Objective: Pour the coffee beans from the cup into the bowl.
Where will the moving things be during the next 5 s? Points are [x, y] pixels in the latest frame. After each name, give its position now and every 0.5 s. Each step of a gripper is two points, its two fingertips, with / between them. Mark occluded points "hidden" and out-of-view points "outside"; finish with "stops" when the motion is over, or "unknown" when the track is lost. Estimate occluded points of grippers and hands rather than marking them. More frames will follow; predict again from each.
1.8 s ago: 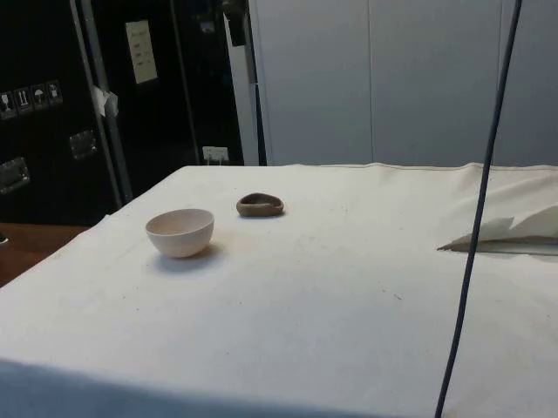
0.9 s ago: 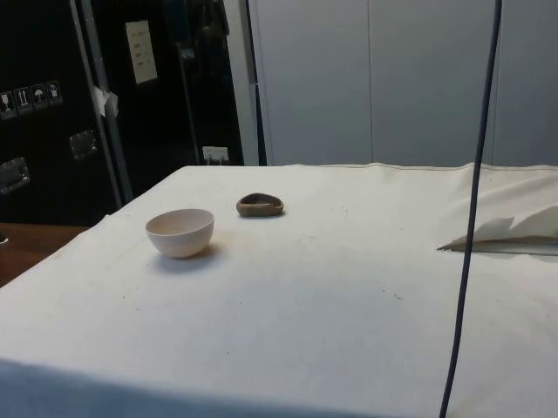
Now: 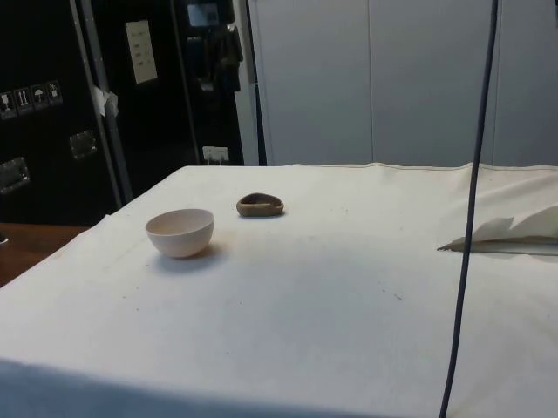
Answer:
robot gripper: [221, 85]/[233, 91] [215, 93]/[226, 99] [221, 98]/[232, 104] [228, 107]/[236, 116] [234, 117]/[240, 126] [238, 124]/[244, 134] [238, 134]/[244, 144] [230, 147]/[238, 158] [224, 153]/[235, 163] [225, 157]/[242, 165] [227, 161]/[250, 169]

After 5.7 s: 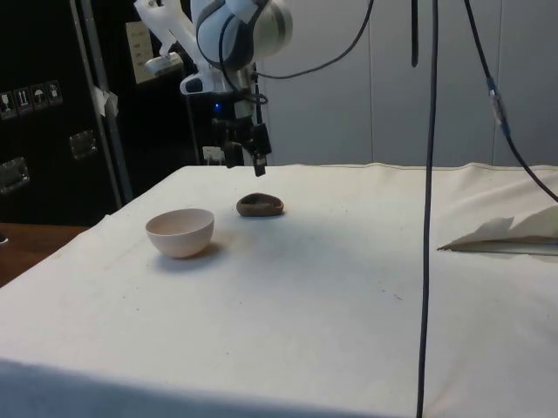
robot gripper: [230, 167]/[261, 175] [229, 173]/[259, 181] [227, 179]/[257, 186] [224, 185]/[256, 192] [224, 189]/[256, 196] [223, 192]/[257, 198] [221, 193]/[255, 199] [219, 194]/[254, 200] [219, 195]/[254, 200] [223, 197]/[259, 199] [228, 196]/[263, 198]

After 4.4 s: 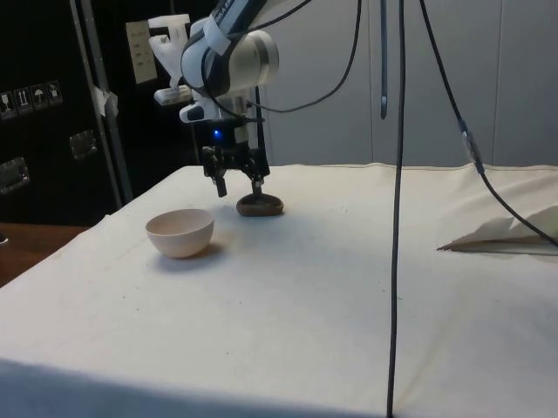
robot gripper: [222, 197]/[258, 199] [227, 196]/[262, 198] [227, 196]/[263, 198] [226, 195]/[262, 198] [226, 195]/[262, 198] [226, 196]/[262, 198] [230, 198]/[257, 200] [239, 202]/[249, 203] [242, 203]/[247, 203] stops

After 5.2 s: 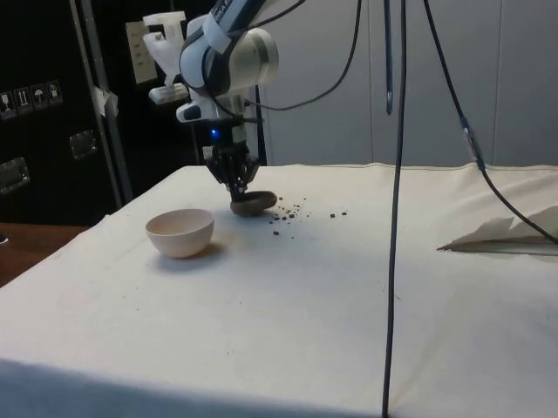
small brown cup: [254, 203] [241, 188] [228, 177] [218, 173] [208, 170] [202, 168] [198, 166] [195, 160] [194, 155] [194, 153] [192, 151]
robot gripper: [235, 202]/[241, 202] [224, 187]/[229, 187] [213, 175]/[218, 175] [204, 171]/[209, 171] [195, 166]/[201, 166] [192, 163]/[197, 164] [190, 160]/[195, 161] [188, 153]/[194, 155] [188, 148]/[193, 150] [189, 146]/[193, 147] [187, 143]/[192, 145]

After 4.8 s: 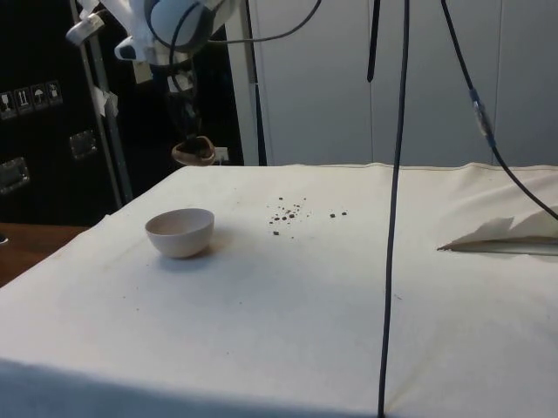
small brown cup: [194, 152] [189, 150] [182, 148] [175, 147] [167, 146] [161, 148] [160, 151] [166, 152] [171, 154] [174, 157] [176, 164]
robot gripper: [189, 145]/[194, 146] [185, 141]/[189, 143] [178, 139]/[182, 141] [171, 137]/[175, 140] [165, 137]/[168, 139] [159, 138]/[161, 141] [159, 139]/[160, 143] [164, 141]/[166, 144] [171, 142]/[171, 145] [173, 145]/[174, 148] [176, 152]/[176, 155]

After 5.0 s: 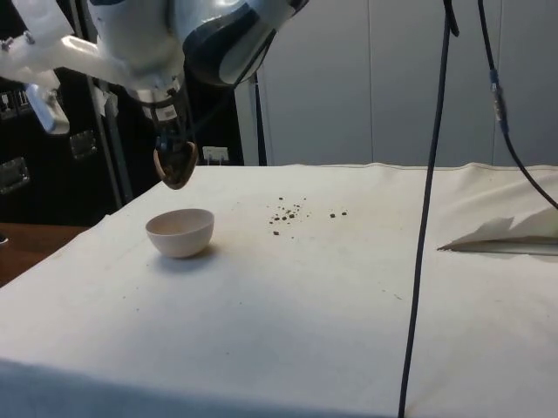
small brown cup: [176, 164] [180, 162] [183, 153] [182, 147] [179, 146] [177, 148] [172, 148] hidden hidden hidden hidden
robot gripper: [176, 152]/[176, 155] [180, 150]/[180, 153] [185, 140]/[183, 144] [186, 136]/[183, 139] [184, 136]/[181, 138] [182, 138]/[180, 140] [178, 138]/[175, 140] [174, 140]/[172, 143] [175, 144]/[172, 147] [176, 148]/[173, 152] [176, 152]/[173, 156]

